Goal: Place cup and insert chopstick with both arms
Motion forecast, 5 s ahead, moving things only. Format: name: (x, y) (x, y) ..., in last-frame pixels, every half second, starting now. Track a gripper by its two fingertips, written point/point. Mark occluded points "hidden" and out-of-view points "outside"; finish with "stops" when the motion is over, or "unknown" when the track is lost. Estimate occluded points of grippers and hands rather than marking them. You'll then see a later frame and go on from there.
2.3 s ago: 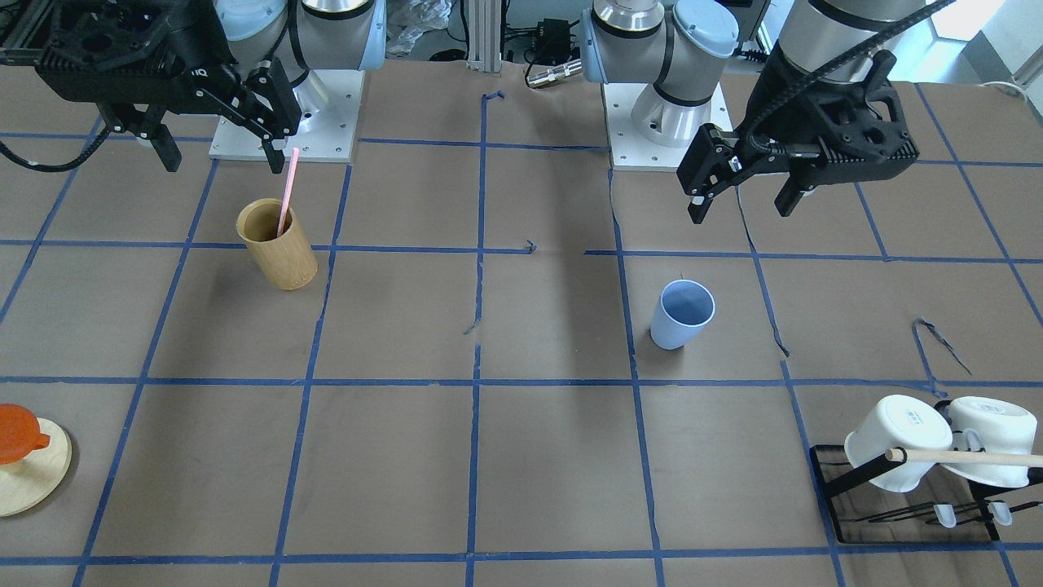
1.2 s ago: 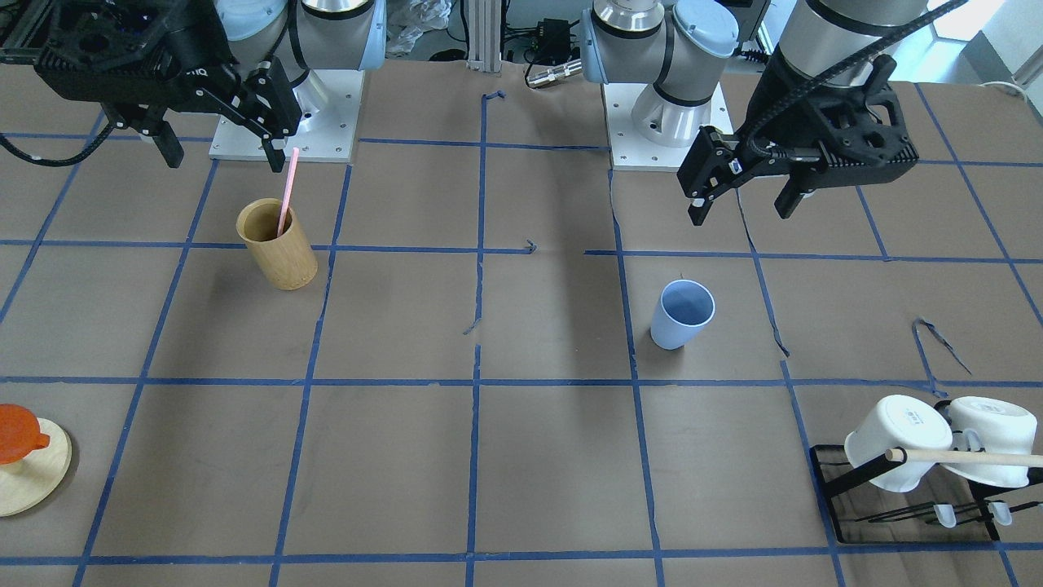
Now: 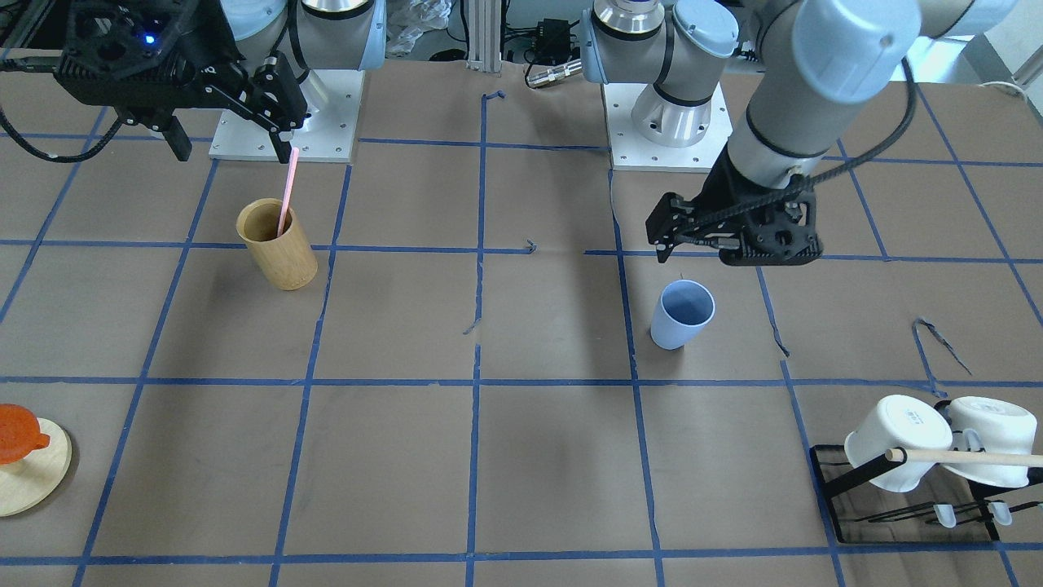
light blue cup: (681, 315) (681, 315) (681, 315) (662, 332) (634, 358) (570, 394) (507, 420) (478, 427) stops
pink chopstick: (285, 205) (285, 205) (285, 205) (285, 205) (285, 205) (285, 205) (281, 205) (279, 207) (272, 211) (264, 215) (262, 185)
tan wooden holder cup: (277, 245) (277, 245) (277, 245) (277, 245) (277, 245) (277, 245) (272, 241) (268, 241) (261, 248) (253, 256) (253, 259)
robot's left gripper: (745, 241)/(672, 242) (699, 296)/(640, 297) (680, 309)/(637, 309) (661, 315)/(659, 315) (641, 335)/(638, 335) (553, 383)/(550, 383) (474, 415)/(470, 415) (455, 423)/(441, 421) (506, 418)/(440, 414) (626, 355)/(548, 355) (699, 258)/(620, 258)
robot's right gripper: (284, 159)/(192, 156) (291, 150)/(203, 143) (305, 147)/(231, 126) (318, 169)/(261, 134) (322, 181)/(271, 145) (308, 181)/(269, 154) (294, 172)/(288, 168) (292, 175)/(287, 171) (287, 180)/(283, 177) (279, 177)/(275, 173) (282, 153)/(277, 150)

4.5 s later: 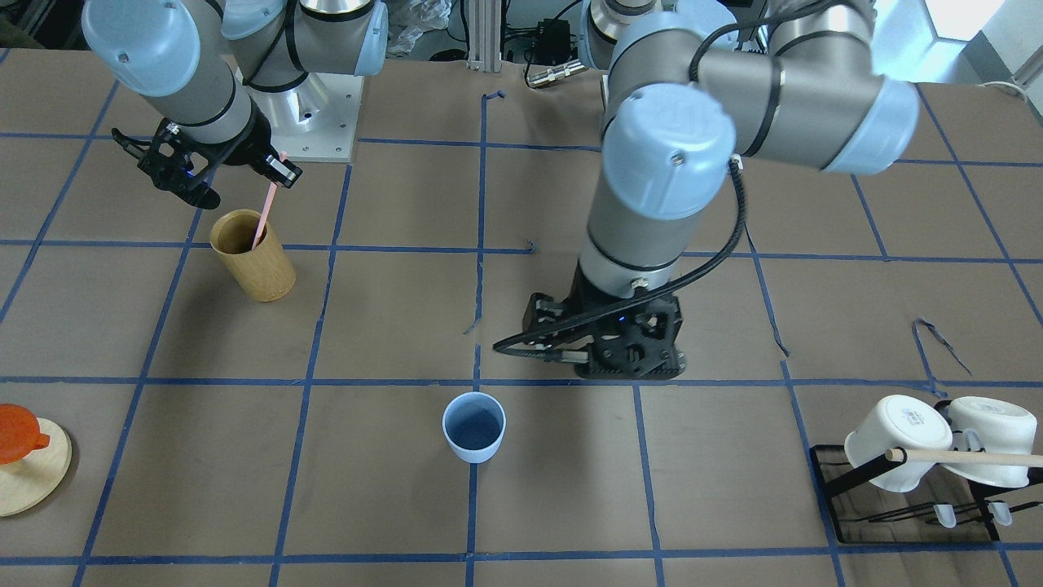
pink chopstick: (264, 215) (262, 184) (260, 153) (315, 186) (397, 248) (454, 296) (468, 319) (481, 341) (481, 349) (482, 357) (482, 365)
robot's left gripper: (627, 354)/(549, 354) (699, 257)/(620, 257) (727, 214)/(651, 215) (738, 208)/(661, 210) stops
robot's right gripper: (279, 177)/(275, 173) (282, 153)/(277, 149) (258, 84)/(252, 80) (319, 76)/(313, 73) (428, 164)/(422, 161) (470, 263)/(465, 258) (478, 289)/(473, 284) (494, 301)/(490, 296) (497, 320)/(493, 315) (497, 329)/(493, 324) (494, 329)/(490, 324)

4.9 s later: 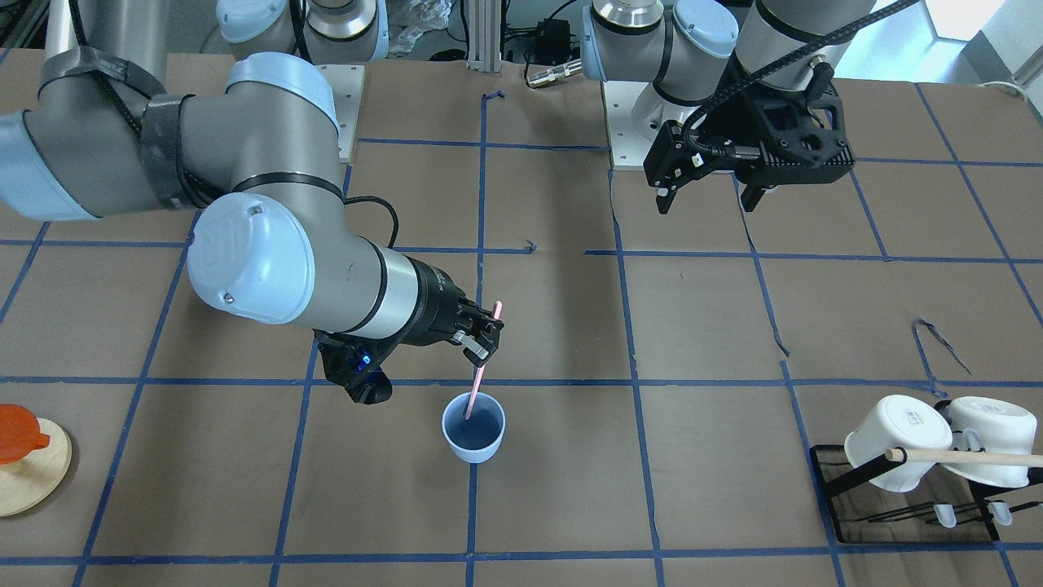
pink chopstick: (482, 364) (483, 373) (484, 382) stops
robot's right gripper: (494, 329)/(490, 324) (495, 333)/(487, 324) (488, 355)/(459, 322) (424, 338)/(381, 310) (330, 275)/(252, 266) (276, 235)/(176, 240) (242, 238)/(141, 242) (244, 222)/(141, 231) (236, 196)/(134, 197) (248, 192)/(151, 190) (258, 191)/(161, 191)

